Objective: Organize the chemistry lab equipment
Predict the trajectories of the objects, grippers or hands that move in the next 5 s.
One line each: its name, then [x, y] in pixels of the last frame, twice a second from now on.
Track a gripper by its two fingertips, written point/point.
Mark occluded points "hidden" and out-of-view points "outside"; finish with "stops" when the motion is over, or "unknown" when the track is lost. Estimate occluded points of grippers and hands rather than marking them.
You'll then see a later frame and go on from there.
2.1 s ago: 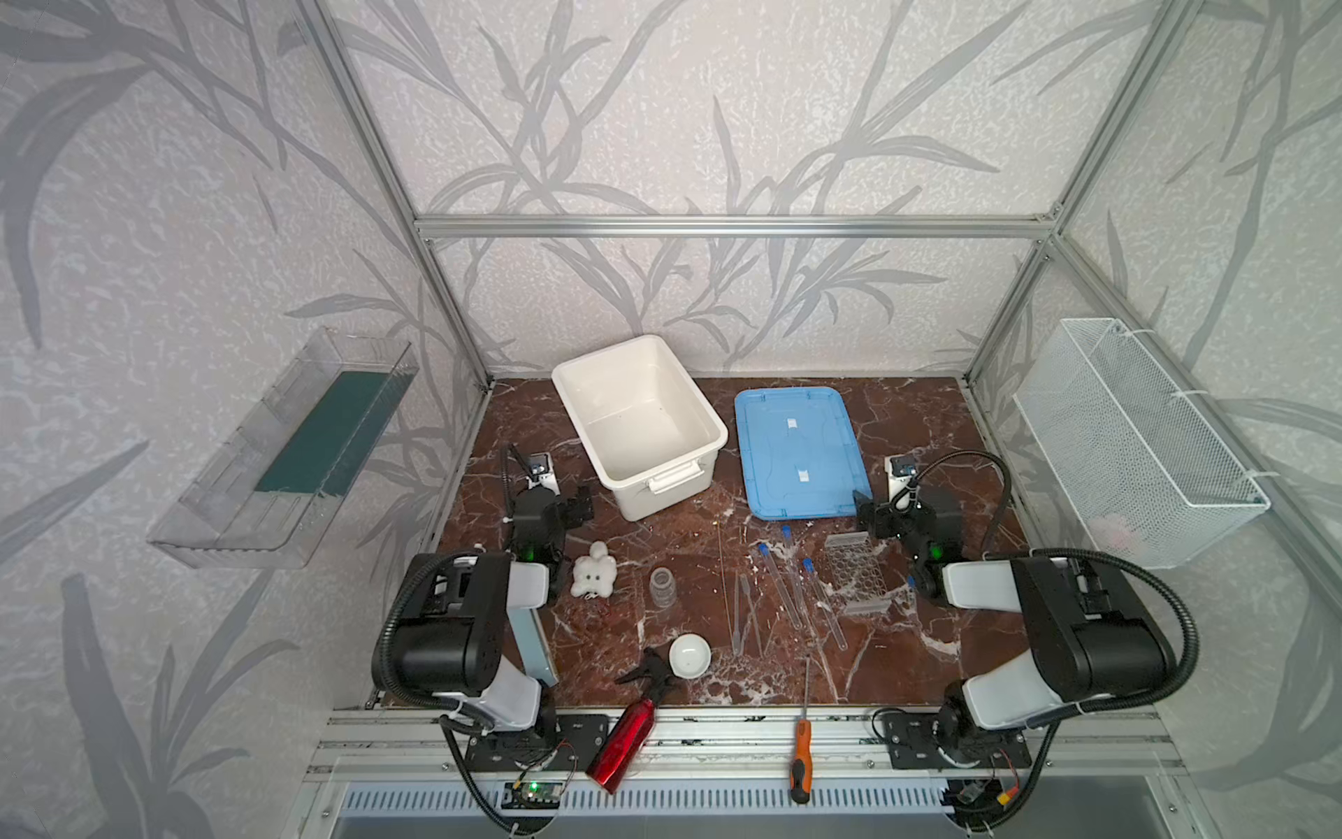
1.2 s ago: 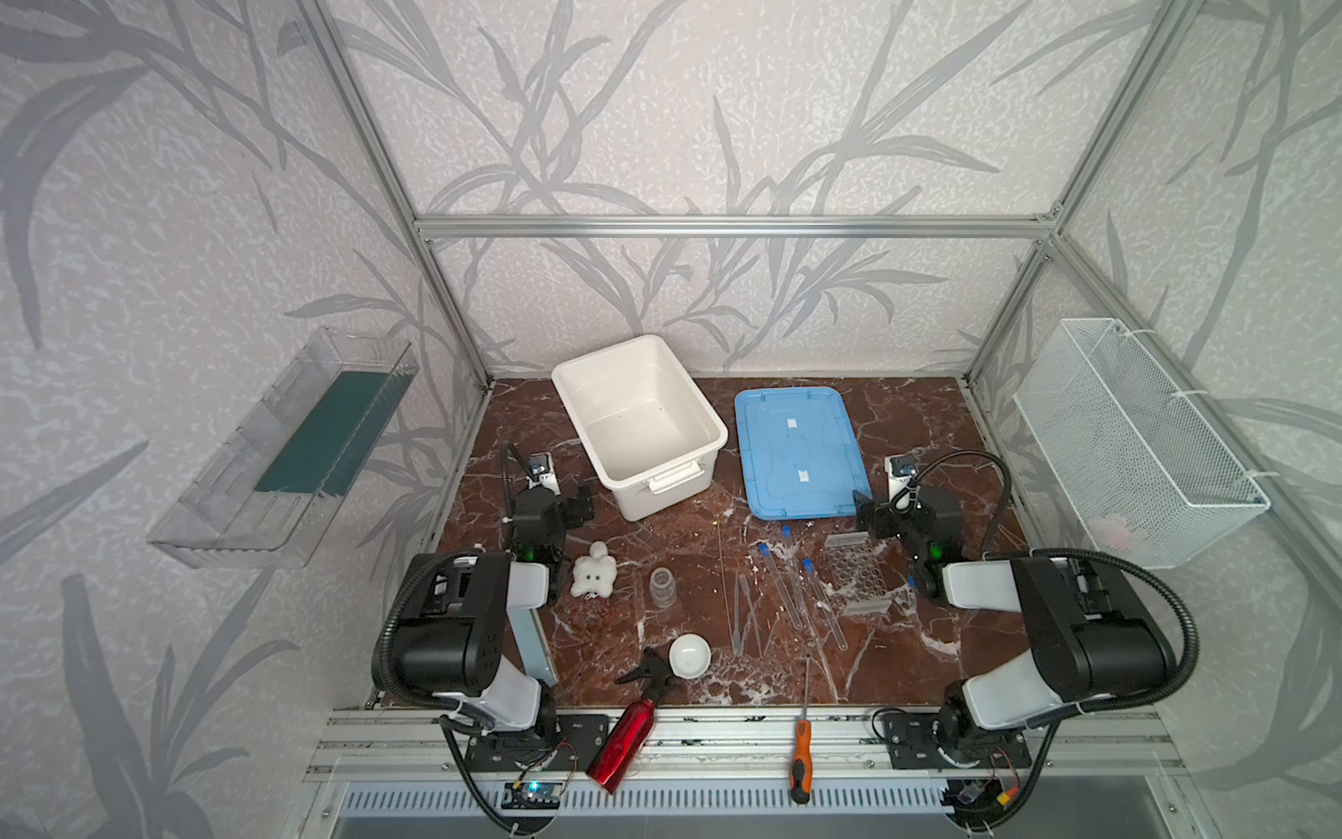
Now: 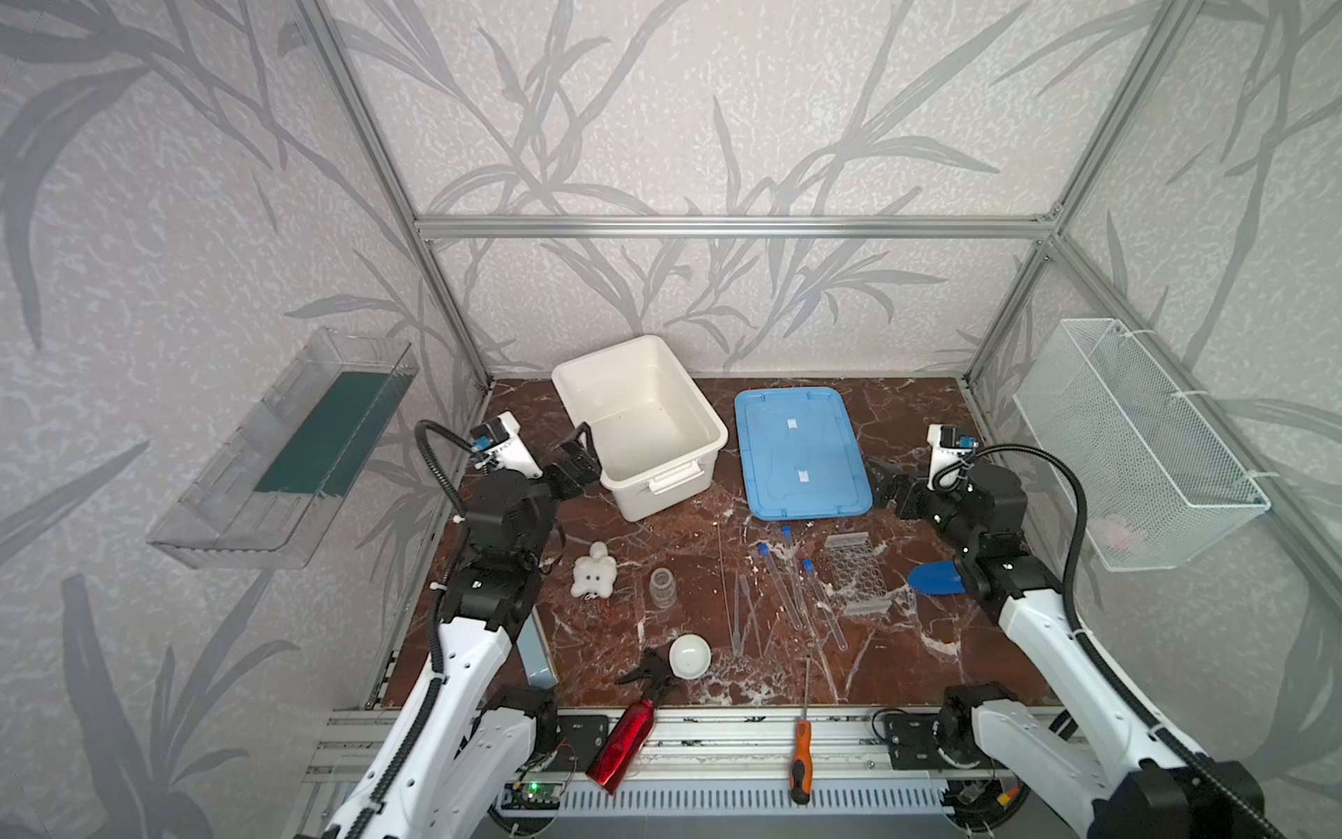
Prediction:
robot's left gripper: [544, 445]/[590, 426] [717, 480]/[771, 483] [759, 552]/[794, 555] [773, 578]/[797, 582] [768, 585]/[786, 590] [766, 600]/[781, 606] [762, 600]/[774, 604] [769, 592]/[778, 595] [763, 595]/[777, 600] [766, 610]/[776, 615] [769, 606]/[775, 608]
robot's right gripper: [867, 463]/[913, 462] [839, 486]/[879, 485] [837, 507]/[876, 508] [836, 510]/[875, 512] stops

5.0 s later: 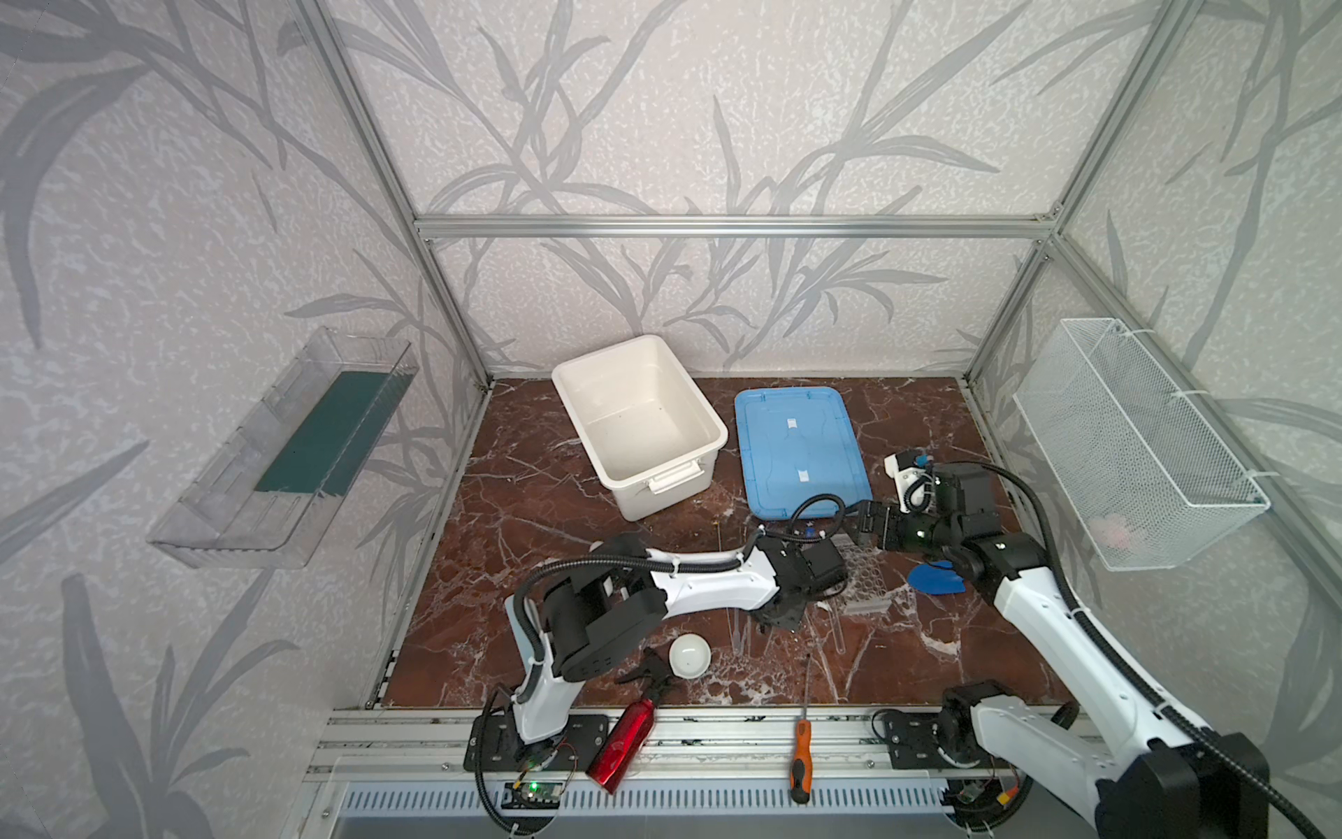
blue-capped test tube: hidden [795, 558] [803, 552] [806, 550] [831, 542] [864, 536] stops
robot's left gripper: [769, 606]/[775, 608] [787, 577]/[792, 580] [798, 569]/[803, 572] [799, 569]/[805, 572] [793, 543]/[842, 560] [826, 522]/[873, 519] [826, 530]/[872, 524] [822, 540]/[869, 534] [810, 543]/[858, 537] [778, 549]/[818, 555] [789, 574]/[816, 584]
robot's right gripper: [837, 515]/[874, 518] [822, 514]/[845, 519] [804, 515]/[815, 518] [808, 515]/[813, 516] [824, 505]/[829, 505] [869, 487]/[877, 486] [878, 490]/[886, 489] [874, 494]/[883, 493] [862, 500]/[881, 498] [868, 489]/[923, 488] [866, 536]/[916, 535]

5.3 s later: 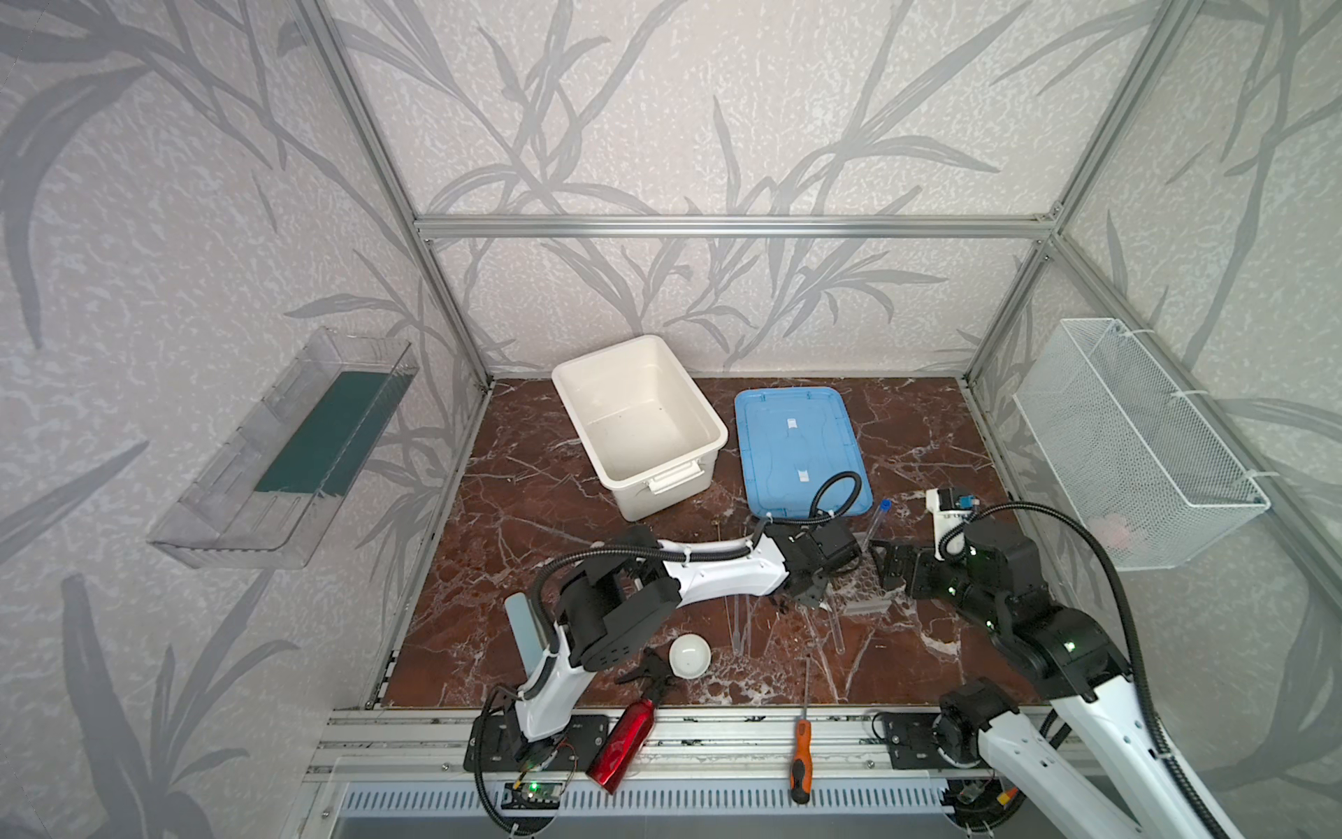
blue-capped test tube: [799, 591] [799, 591] [799, 591] hidden hidden [793, 559] [797, 555] [800, 552] [814, 547] [857, 547] [887, 560]
robot's left gripper: [789, 575]/[810, 585] [787, 579]/[799, 585] [769, 604]/[779, 608] [774, 607]/[785, 612] [774, 608]/[779, 611] [782, 586]/[786, 589] [790, 579]/[795, 582] [793, 578]/[798, 581] [788, 575]/[807, 586] [823, 551]/[871, 576] [838, 560]/[885, 585]
robot's right gripper: [870, 544]/[921, 542] [872, 547]/[923, 545] [870, 548]/[922, 546] [871, 548]/[922, 546] [870, 548]/[921, 546] [827, 541]/[861, 538] [801, 515]/[820, 516] [802, 511]/[809, 512] [805, 514]/[810, 515] [855, 515]/[861, 514] [894, 520]/[901, 520]

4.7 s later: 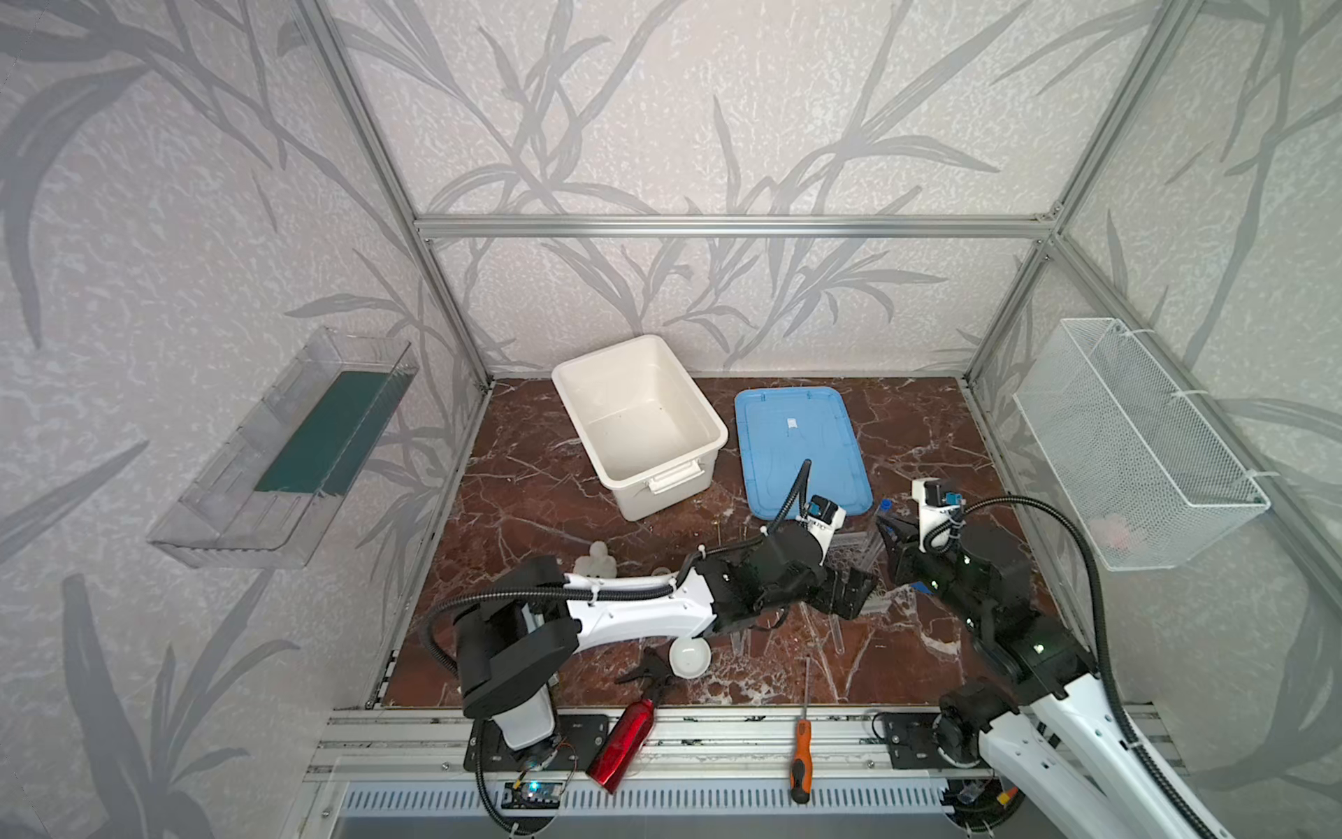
robot's left gripper: [829, 556]/[877, 581] [839, 566]/[886, 590] [840, 566]/[887, 589] [836, 567]/[882, 589] [807, 564]/[854, 581] [803, 578]/[833, 591] [813, 580]/[840, 594] [808, 591]/[827, 601] [784, 628]/[801, 638] [788, 617]/[801, 623] [788, 579]/[806, 587]
robot's right gripper: [878, 519]/[885, 517] [898, 514]/[906, 513] [896, 514]/[904, 513] [890, 520]/[899, 519] [886, 517]/[933, 516] [916, 484]/[976, 490] [916, 500]/[977, 505] [912, 504]/[972, 508] [869, 512]/[922, 504] stops

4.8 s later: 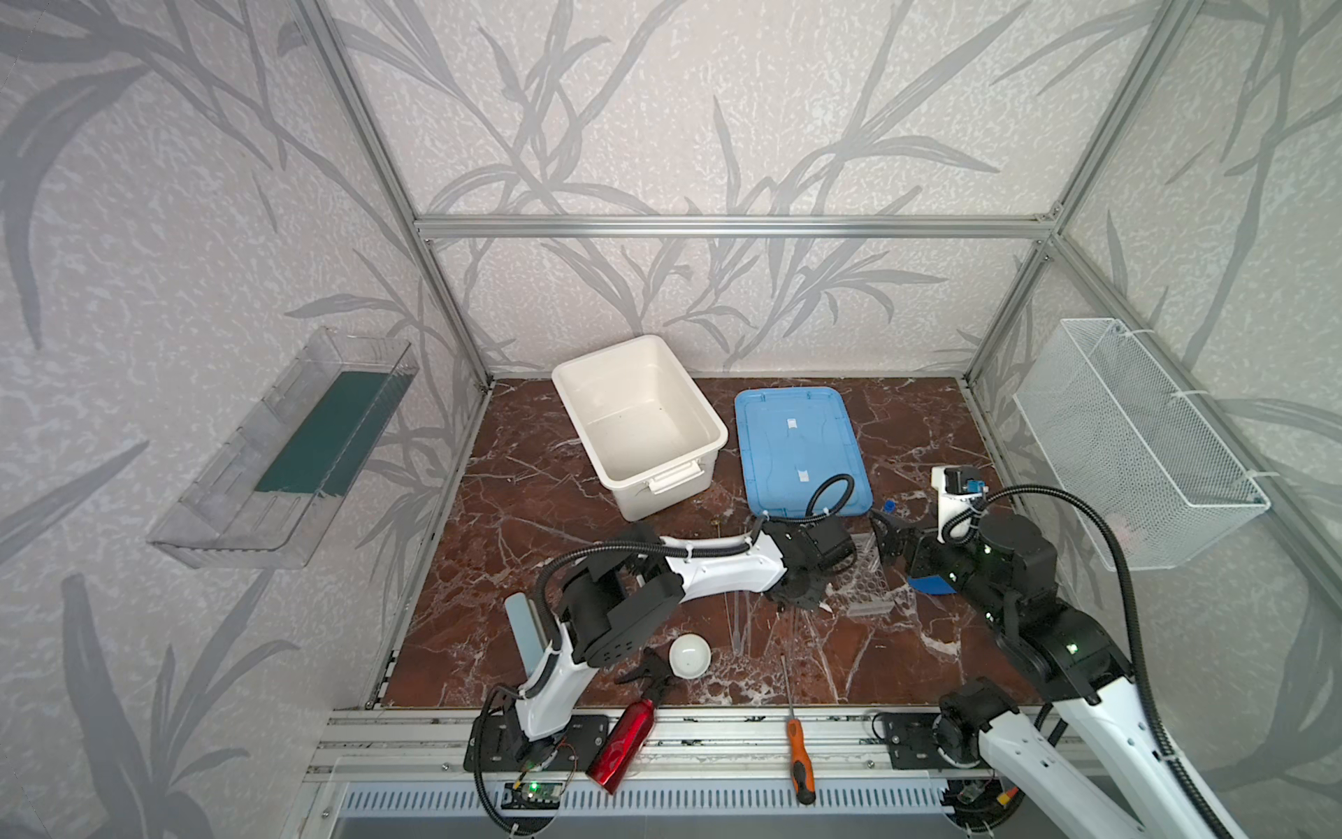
blue-capped test tube: hidden hidden hidden hidden [805, 558] [803, 547] [812, 543] [813, 546] [851, 549] [888, 556] [894, 566]
robot's left gripper: [793, 585]/[806, 591] [779, 602]/[808, 615] [784, 627]/[799, 634] [791, 610]/[799, 613] [796, 578]/[802, 581] [800, 556]/[806, 559] [810, 560]/[816, 564] [810, 563]/[816, 567] [803, 548]/[848, 576] [817, 552]/[862, 577] [818, 559]/[863, 582]
robot's right gripper: [871, 512]/[924, 505] [871, 514]/[924, 506] [872, 513]/[926, 506] [875, 513]/[929, 506] [863, 517]/[914, 509] [824, 496]/[856, 495] [816, 498]/[829, 499] [819, 508]/[823, 509] [843, 511]/[848, 511] [906, 518]/[913, 517] [909, 529]/[917, 529]

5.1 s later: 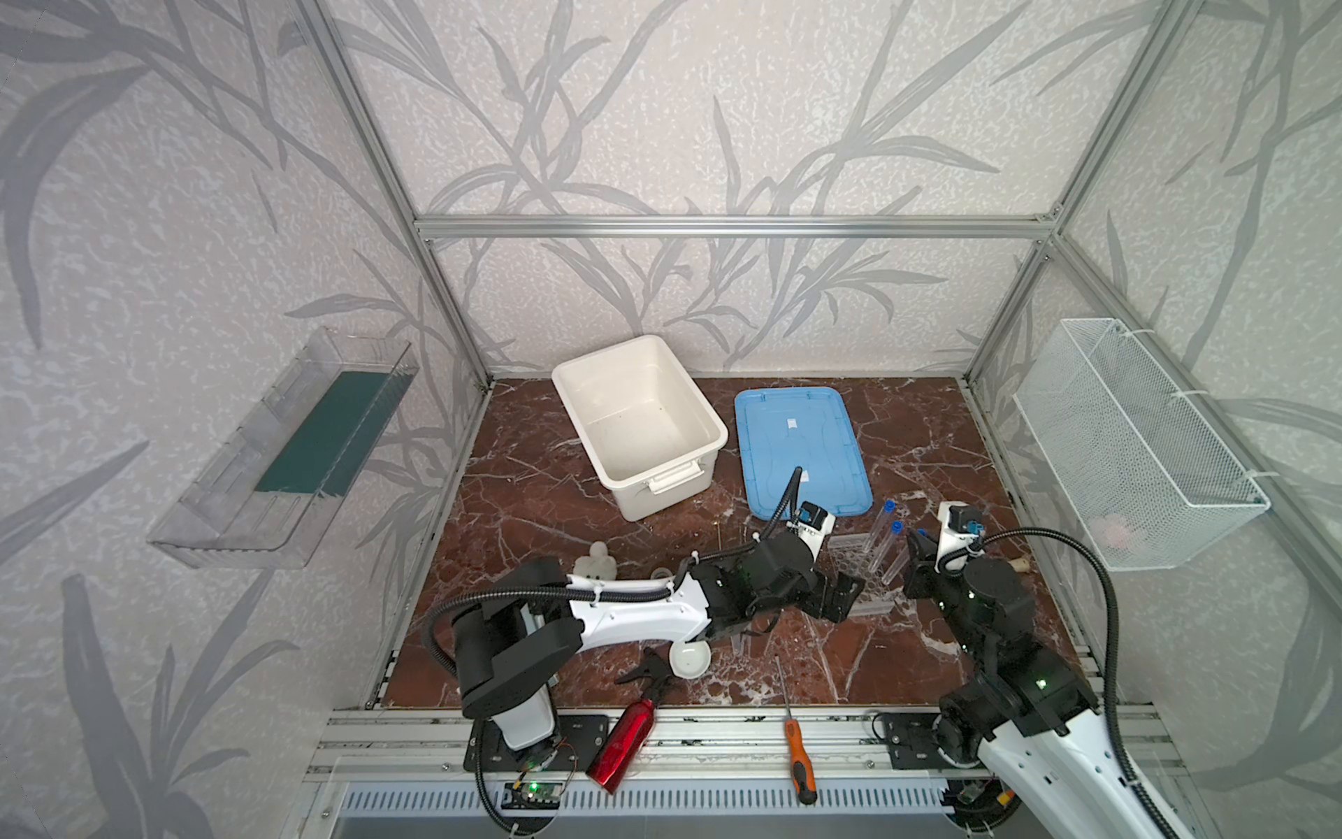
white plastic bin: [640, 426] [640, 426] [640, 426] [640, 426] [640, 426] [640, 426] [635, 426] [612, 426] [618, 435] [625, 429] [641, 422]
robot's left gripper: [819, 560]/[864, 584] [818, 562]/[864, 585] [819, 562]/[864, 585] [792, 489]/[844, 503] [628, 424]/[676, 412] [559, 448]/[593, 428] [573, 452]/[592, 439] [581, 460]/[584, 456] [602, 486]/[617, 462] [659, 484]/[675, 461] [702, 464]/[716, 443]
robot's right gripper: [908, 530]/[916, 530] [906, 534]/[913, 534] [894, 537]/[919, 537] [895, 513]/[951, 514] [839, 456]/[890, 440] [742, 466]/[785, 436] [715, 489]/[755, 455] [708, 501]/[746, 468] [711, 504]/[749, 471] [722, 501]/[763, 469] [737, 488]/[783, 459]

